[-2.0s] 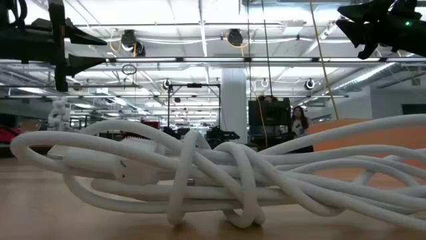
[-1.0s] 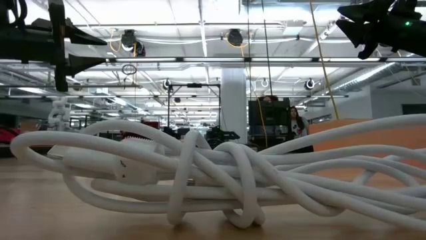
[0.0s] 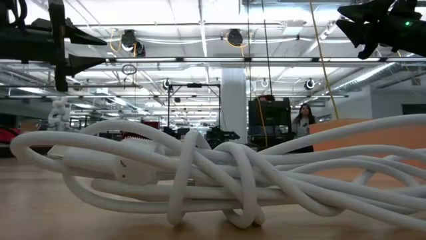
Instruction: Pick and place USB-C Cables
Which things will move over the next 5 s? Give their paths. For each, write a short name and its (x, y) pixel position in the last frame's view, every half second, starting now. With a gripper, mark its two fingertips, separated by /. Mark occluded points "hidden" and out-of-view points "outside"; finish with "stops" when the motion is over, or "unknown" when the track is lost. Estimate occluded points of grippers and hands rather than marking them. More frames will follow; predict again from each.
robot's right gripper: (337, 14)/(336, 25) (337, 14)/(336, 25) (339, 11)/(337, 22) (339, 11)/(336, 23) (328, 11)/(327, 23) (305, 20)/(307, 29) (290, 40)/(296, 46) (283, 47)/(290, 54) (292, 68)/(301, 72) (299, 96)/(316, 99) (308, 120)/(327, 121)

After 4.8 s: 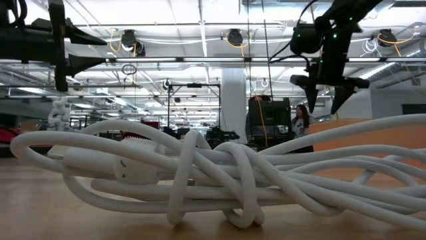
coiled black cable: hidden hidden hidden hidden hidden (281, 95) (338, 103) (375, 111) (375, 147) stops
robot's right gripper: (311, 112)/(330, 113) (311, 134)/(331, 133) (322, 153)/(342, 152) (329, 155)/(333, 155) (299, 128)/(299, 128) (282, 92)/(282, 92) (366, 104)/(366, 105) (389, 108)/(391, 112) (383, 104)/(387, 114) (343, 82)/(348, 97) (302, 23)/(299, 44)

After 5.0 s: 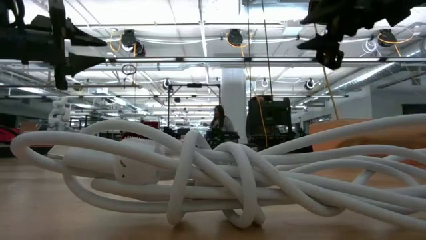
looped black cable: hidden hidden hidden hidden hidden hidden hidden hidden hidden (241, 109) (246, 63)
robot's left gripper: (106, 58)/(107, 43) (106, 43)/(104, 25) (116, 4)/outside (156, 33)/(158, 20) (178, 80)/(182, 74) (186, 119)/(191, 116) (193, 138)/(199, 137) (195, 142)/(200, 140) (196, 141)/(196, 141) (222, 113)/(222, 113) (240, 65)/(240, 65)
robot's right gripper: (302, 23)/(299, 44) (284, 11)/(282, 29) outside/(277, 16) (276, 3)/(274, 20) (272, 6)/(271, 22) (265, 21)/(265, 35) (259, 37)/(259, 50) (259, 38)/(259, 50) (259, 38)/(259, 50) (262, 46)/(262, 57) (256, 30)/(257, 43)

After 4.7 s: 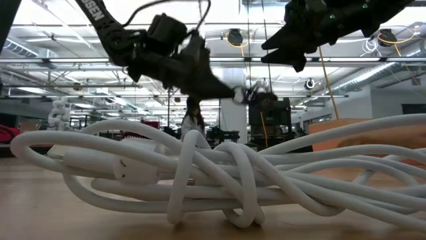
looped black cable: (249, 95) (244, 42) hidden hidden hidden hidden hidden (241, 3) (270, 39) (305, 69) (339, 89)
robot's left gripper: (236, 93)/(236, 93) (237, 43)/(237, 43) (235, 5)/(235, 5) outside outside outside outside outside (223, 15)/outside (218, 18)/(224, 0) (218, 24)/(223, 6)
robot's right gripper: (263, 47)/(263, 59) (255, 27)/(257, 41) outside/(266, 16) outside/(254, 7) outside/(255, 2) outside outside outside (276, 50)/(277, 50) (302, 55)/(302, 56) (342, 85)/(342, 85)

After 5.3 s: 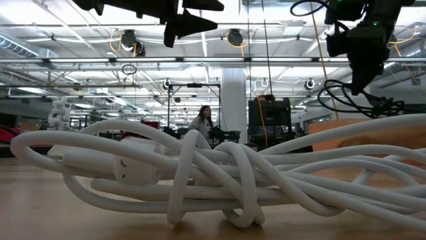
bundled white USB-C cable: (240, 170) (240, 170) (240, 170) (240, 170) (240, 170) (240, 170) (242, 171) (248, 169) (255, 142) (249, 69) (207, 1)
looped black cable: (359, 101) (344, 122) (341, 127) stops
robot's left gripper: (218, 24)/(223, 7) (211, 52)/(217, 35) (200, 97)/(203, 75) (155, 109)/(138, 75) (148, 39)/outside (168, 98)/(146, 40) (153, 143)/(115, 107) (154, 163)/(130, 146) (151, 176)/(149, 176) (197, 77)/(198, 75) outside
robot's right gripper: (353, 93)/(354, 93) (351, 86)/(353, 93) (320, 62)/(320, 74) (310, 49)/(310, 64) (314, 49)/(312, 66) (320, 40)/(318, 61) (323, 34)/(321, 57) (321, 30)/(317, 53) (321, 30)/(317, 53) (322, 30)/(317, 53) (286, 11)/(283, 30)

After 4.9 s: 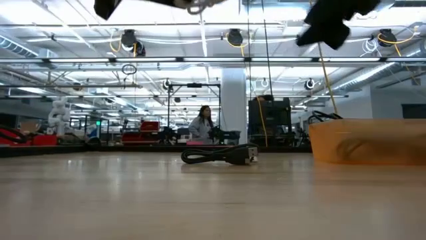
bundled white USB-C cable: (205, 1) (213, 2) (213, 0) hidden hidden (247, 10) (300, 47) (354, 84) (371, 111) (359, 121) (359, 121)
robot's left gripper: (189, 3)/(190, 1) (204, 6)/(206, 3) outside outside outside outside outside outside outside (211, 78)/(219, 71) (198, 134)/(201, 133)
robot's right gripper: (305, 25)/(300, 44) outside outside outside outside outside (294, 43)/(294, 43) (356, 91)/(356, 91) (360, 98)/(359, 99) (329, 74)/(329, 81) (320, 50)/(319, 62)

